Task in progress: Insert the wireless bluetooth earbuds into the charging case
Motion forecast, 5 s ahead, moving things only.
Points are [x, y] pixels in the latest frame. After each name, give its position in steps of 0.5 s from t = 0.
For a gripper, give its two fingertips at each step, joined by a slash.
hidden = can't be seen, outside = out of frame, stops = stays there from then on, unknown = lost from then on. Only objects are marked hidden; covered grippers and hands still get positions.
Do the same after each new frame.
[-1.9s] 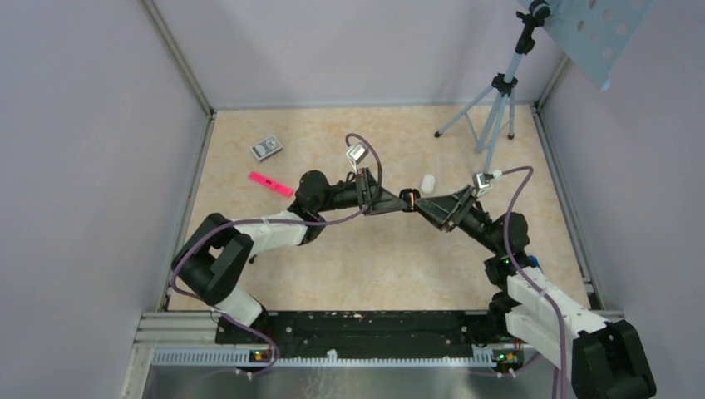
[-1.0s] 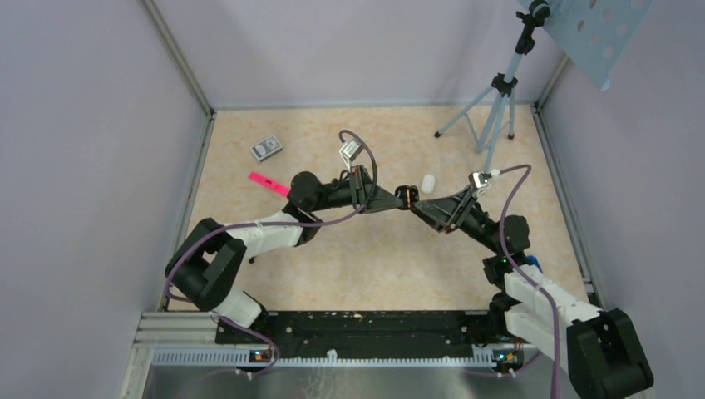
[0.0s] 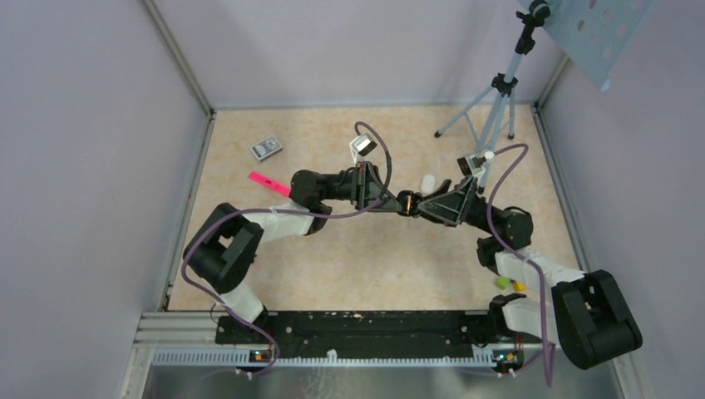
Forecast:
robot's left gripper: [404, 207]/[403, 206] [404, 207]/[403, 206] [403, 207]/[402, 206] [403, 206]/[401, 206] [404, 196]/[402, 195] [400, 194]/[397, 193] [399, 194]/[397, 193] [399, 194]/[397, 193] [398, 193]/[396, 193] [400, 195]/[396, 196] [393, 194]/[389, 194]
robot's right gripper: [418, 202]/[406, 202] [416, 204]/[408, 205] [421, 205]/[415, 205] [422, 207]/[413, 206] [426, 207]/[412, 201] [424, 197]/[409, 190] [421, 192]/[410, 187] [413, 192]/[406, 189] [412, 191]/[408, 189] [412, 191]/[408, 190] [406, 201]/[403, 201]

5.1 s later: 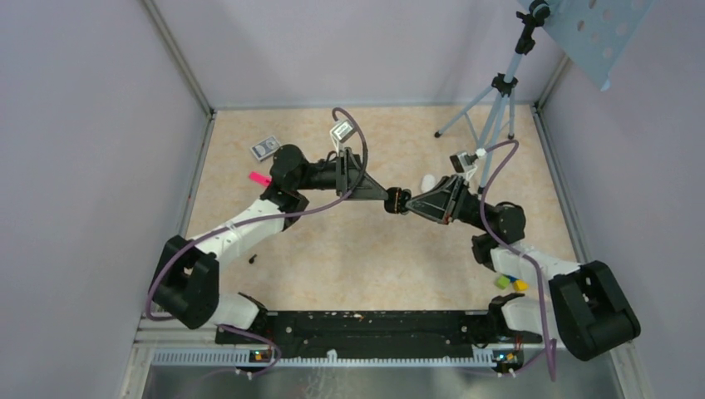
black charging case: [398, 201] [398, 204] [402, 219] [398, 220] [397, 218] [397, 218] [397, 218] [398, 220] [397, 225] [394, 226] [388, 223]
black earbud: hidden hidden [253, 233] [253, 233] [253, 233] [253, 233] [254, 232] [265, 227] [312, 209] [344, 196] [355, 196]
robot's left gripper: [391, 194]/[388, 194] [331, 203]/[351, 196] [257, 226]/[286, 213] [241, 231]/[268, 217] [247, 232]/[268, 223] [249, 231]/[260, 227] [249, 232]/[257, 229] [261, 228]/[264, 227] [316, 202]/[319, 201] [346, 186]/[348, 187] [356, 185]/[357, 186]
robot's right gripper: [405, 201]/[403, 201] [404, 202]/[405, 204] [405, 220]/[408, 221] [401, 221]/[404, 222] [400, 219]/[403, 220] [400, 219]/[403, 221] [401, 219]/[403, 221] [403, 222]/[405, 223] [404, 232]/[406, 233] [399, 224]/[401, 225] [394, 221]/[396, 223]

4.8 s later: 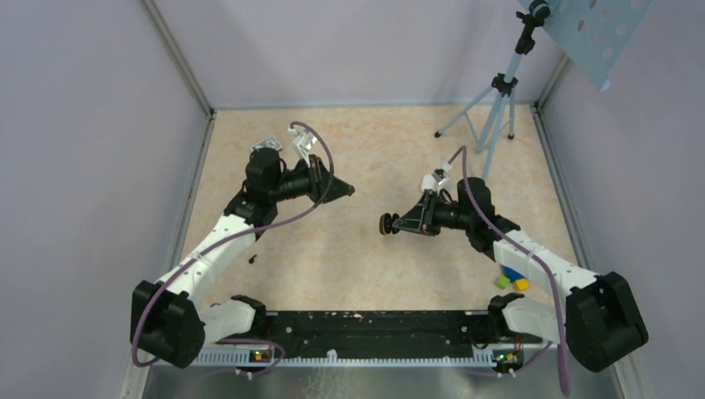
black charging case: [389, 224] [388, 221] [387, 219] [387, 216] stops
black earbud: [350, 193] [361, 200] [372, 208] hidden hidden hidden hidden hidden hidden hidden hidden
robot's left gripper: [352, 187]/[354, 188] [356, 186]/[357, 187] [371, 198]/[373, 200] [386, 206]/[388, 208] [393, 208]/[394, 210] [390, 210]/[392, 212] [389, 210]/[391, 212] [388, 210]/[390, 213] stops

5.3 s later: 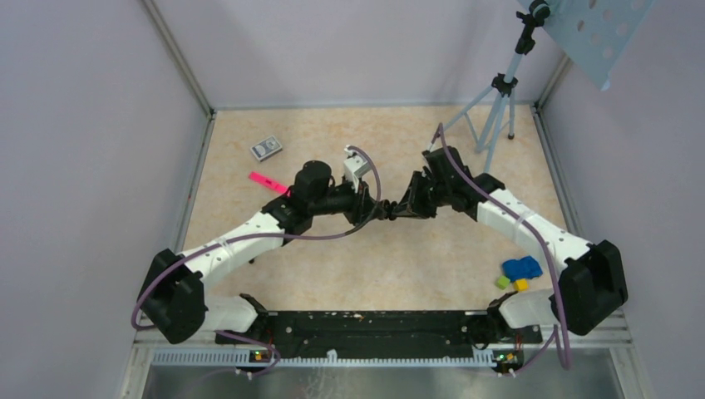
black charging case: [387, 209] [400, 224] [402, 235] [397, 240] [394, 245] [390, 243] [383, 239] stops
black earbud: hidden [386, 213] [382, 221] [373, 225] [364, 226] [376, 232] [381, 234] hidden hidden hidden hidden
robot's left gripper: [384, 210]/[386, 212] [386, 209]/[388, 211] [382, 219]/[384, 221] [369, 219]/[372, 221] [362, 221]/[364, 223] [377, 228]/[379, 230] [382, 233]/[383, 235] stops
robot's right gripper: [394, 213]/[396, 214] [407, 225]/[410, 226] [411, 238]/[413, 238] [405, 246]/[407, 246] [401, 247]/[404, 247] [396, 244]/[398, 244] [391, 239]/[393, 239] stops

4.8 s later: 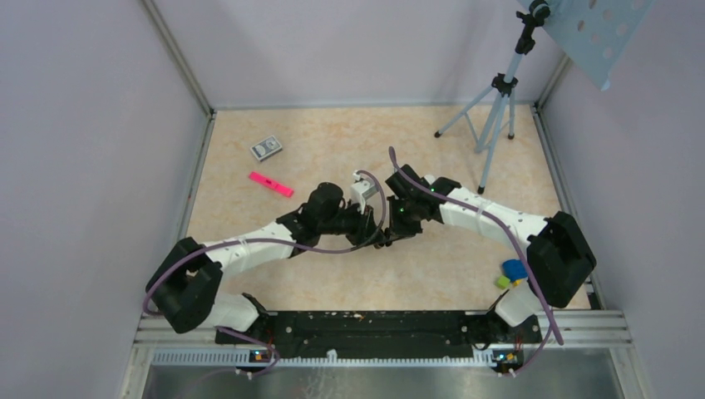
robot's left gripper: [384, 237]/[386, 239] [383, 239]/[385, 240] [383, 239]/[385, 241] [385, 241]/[387, 243] [384, 241]/[387, 243] [382, 238]/[388, 244] [376, 233]/[386, 242] [362, 229]/[374, 241] [330, 237]/[351, 243] [278, 256]/[299, 242] [252, 259]/[264, 243]

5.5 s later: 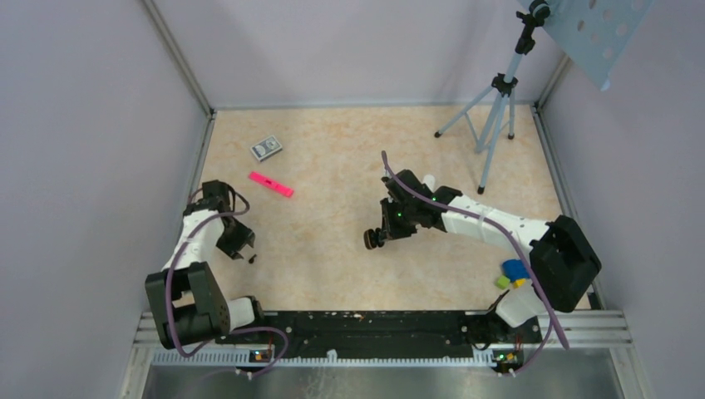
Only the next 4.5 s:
black charging case: [373, 238] [374, 239] [376, 240] [379, 239] [384, 240] stops
black earbud: [252, 259] [252, 259] [262, 254] [306, 247] [326, 235] [332, 232] stops
robot's left gripper: [242, 257]/[250, 247] [250, 261]/[255, 256] [260, 255]/[262, 253] [304, 248]/[307, 246] [321, 236]/[327, 234] [322, 232]/[332, 229] [324, 237]/[336, 227] [329, 242]/[336, 234] [329, 234]/[334, 227] [329, 233]/[332, 230]
robot's right gripper: [381, 239]/[383, 239] [382, 240]/[384, 240] [384, 241]/[386, 241] [386, 240]/[388, 240] [392, 241]/[394, 241] stops

